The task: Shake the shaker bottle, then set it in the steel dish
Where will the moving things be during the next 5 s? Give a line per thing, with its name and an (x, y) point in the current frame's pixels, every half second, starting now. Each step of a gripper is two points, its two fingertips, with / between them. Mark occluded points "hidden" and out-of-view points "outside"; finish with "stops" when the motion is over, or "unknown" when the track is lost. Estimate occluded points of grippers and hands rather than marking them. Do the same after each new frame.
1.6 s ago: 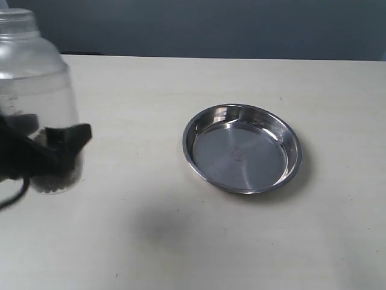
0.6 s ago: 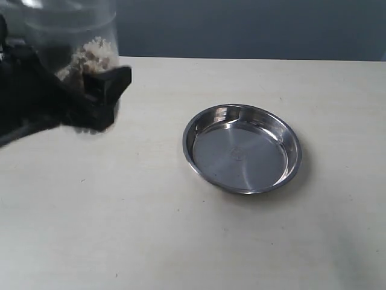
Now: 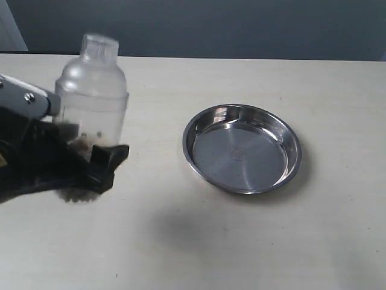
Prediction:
clear plastic shaker bottle: (90, 118) (107, 104) (125, 90) (142, 76) (204, 71) (235, 89) (242, 103) (242, 104) (246, 109) (251, 115) (256, 121)
round steel dish: (242, 149) (242, 149) (242, 149) (242, 149) (242, 149) (242, 149) (242, 149) (242, 149) (244, 151) (248, 156) (252, 160)
robot's left gripper: (74, 120)/(122, 137) (56, 125)/(104, 129) (106, 85)/(150, 104) (148, 79)/(188, 98) (207, 75)/(243, 92) (244, 97)/(275, 117) (240, 107)/(271, 126) (238, 110)/(269, 129) (244, 113)/(274, 132) (253, 123)/(281, 145) (262, 133)/(286, 161)

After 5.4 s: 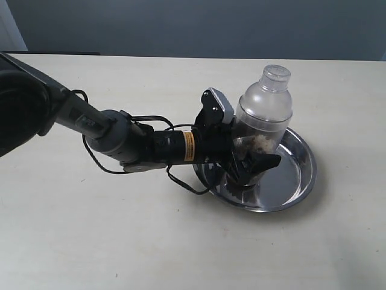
clear plastic shaker bottle: (261, 126) (260, 127) (256, 126) (256, 129) (258, 130) (257, 128) (258, 131) (256, 132) (255, 131) (253, 129) (251, 127)
robot's left gripper: (264, 135)/(287, 163) (265, 134)/(288, 163) (262, 133)/(283, 161) (264, 134)/(285, 162) (265, 131)/(284, 164) (264, 127)/(284, 161) (265, 129)/(284, 164) (263, 119)/(286, 156) (263, 119)/(287, 157) (252, 118)/(275, 153) (253, 124)/(273, 158)

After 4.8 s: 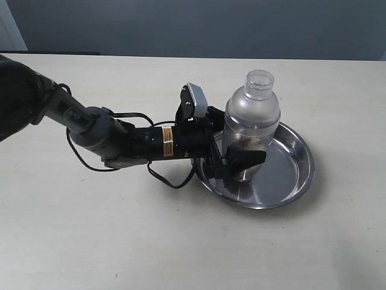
robot's left gripper: (251, 120)/(272, 154) (252, 123)/(268, 161) (225, 124)/(232, 165) (194, 118)/(201, 146) (192, 89)/(201, 112) (194, 64)/(200, 91) (193, 92)/(193, 97) (163, 38)/(163, 38) (65, 24)/(65, 24) outside outside

